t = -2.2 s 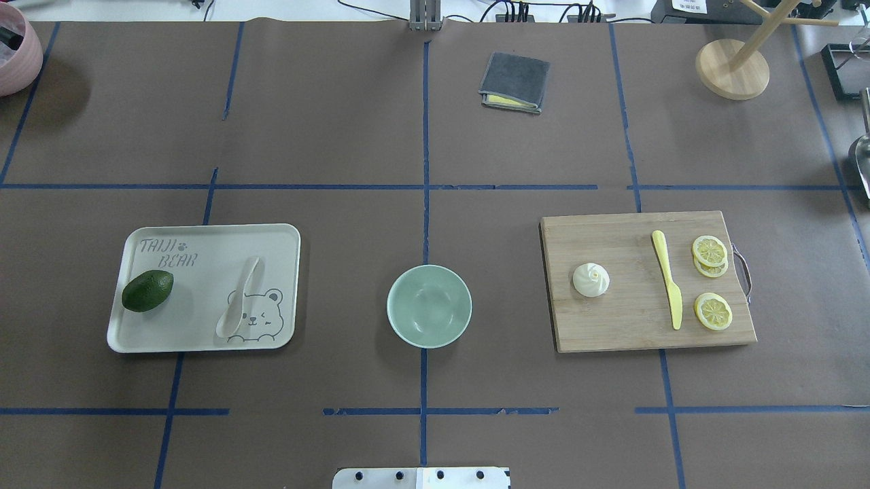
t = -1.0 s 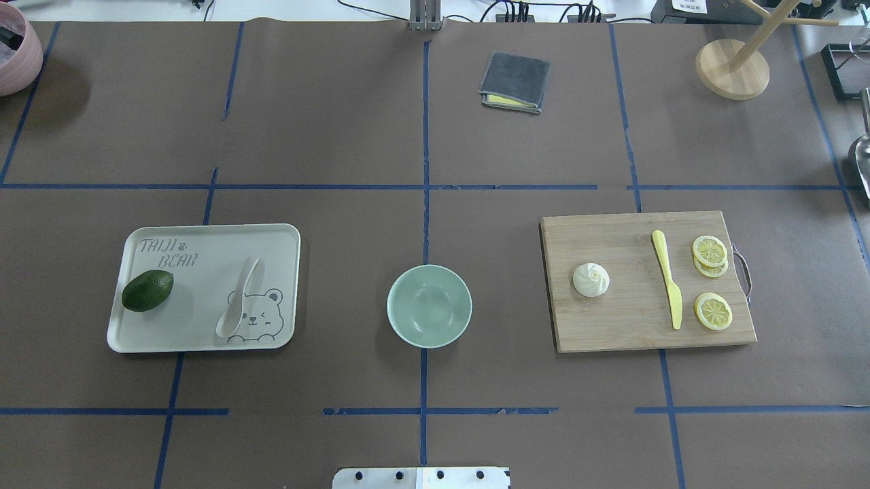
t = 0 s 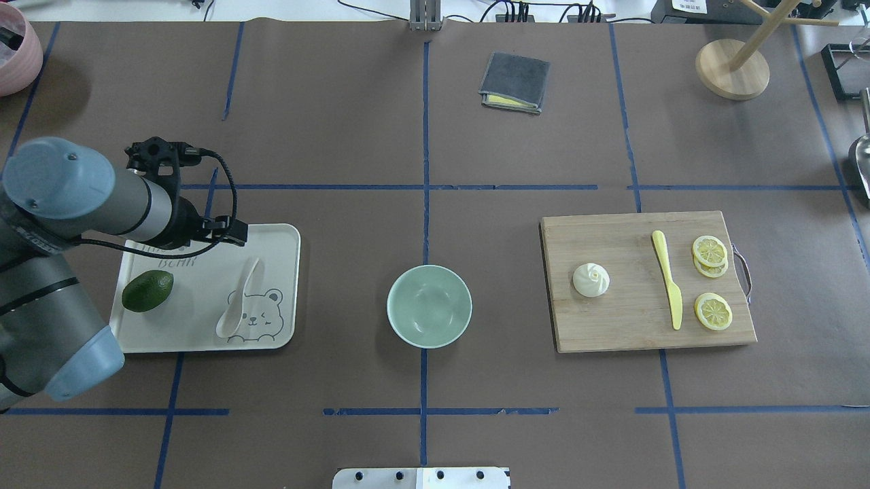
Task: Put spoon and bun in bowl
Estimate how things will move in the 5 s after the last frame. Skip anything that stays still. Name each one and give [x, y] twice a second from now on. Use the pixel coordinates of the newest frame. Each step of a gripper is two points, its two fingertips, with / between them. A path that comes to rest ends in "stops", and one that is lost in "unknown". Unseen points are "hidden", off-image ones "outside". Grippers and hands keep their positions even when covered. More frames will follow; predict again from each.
white soup spoon: [237, 302] [237, 302] [237, 302] [239, 302] [243, 302] [237, 290] [263, 268] [293, 251] [307, 247] [338, 249] [390, 262]
robot's left gripper: [190, 239]/[240, 239] [220, 266]/[265, 266] [229, 279]/[267, 280] [234, 281]/[261, 282] [244, 281]/[253, 281] [237, 266]/[246, 266] [265, 238]/[275, 237] [296, 227]/[305, 225] [304, 224]/[314, 222] [333, 225]/[342, 222] [381, 239]/[390, 236]
robot's right gripper: outside [857, 149]/outside [818, 157]/[868, 167] [786, 163]/[837, 174] [742, 169]/[794, 180] [660, 193]/[713, 203] [586, 238]/[638, 244] [573, 262]/[624, 266] [574, 271]/[614, 273] [581, 273]/[599, 274] [586, 265]/[592, 265]

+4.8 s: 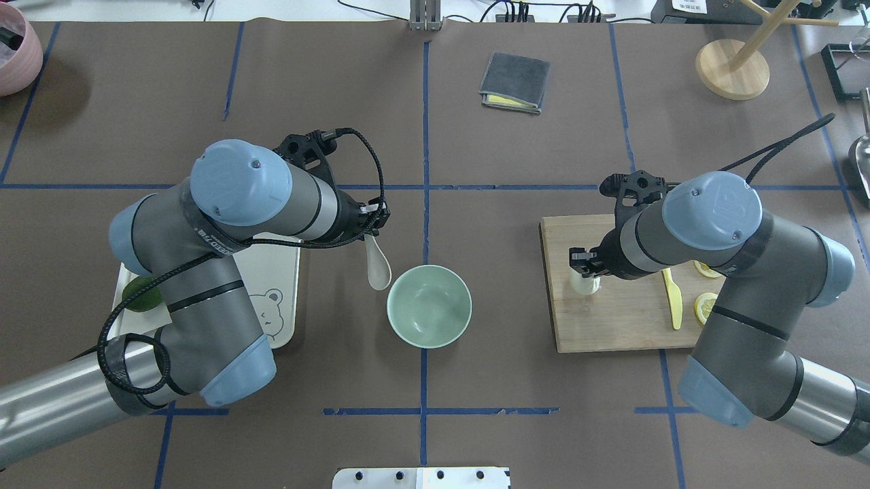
white soup spoon: [375, 254] [411, 276] [423, 290] stops
white steamed bun: [585, 278] [587, 261] [585, 253] [529, 261] [475, 271] [431, 298] [431, 329] stops
robot's left gripper: [365, 233]/[374, 229] [402, 254]/[411, 250] [393, 260]/[424, 245] [323, 211]/[373, 197] [238, 158]/[292, 156] [204, 144]/[259, 141] [201, 143]/[256, 141] [173, 126]/[229, 127] [52, 95]/[111, 107] outside outside
robot's right gripper: [586, 270]/[592, 271] [589, 251]/[595, 252] [584, 243]/[589, 243] [531, 241]/[535, 242] [446, 275]/[450, 275] [422, 292]/[431, 293] [412, 269]/[461, 275] [511, 204]/[566, 208] [661, 182]/[716, 172] [805, 175]/[858, 160] outside

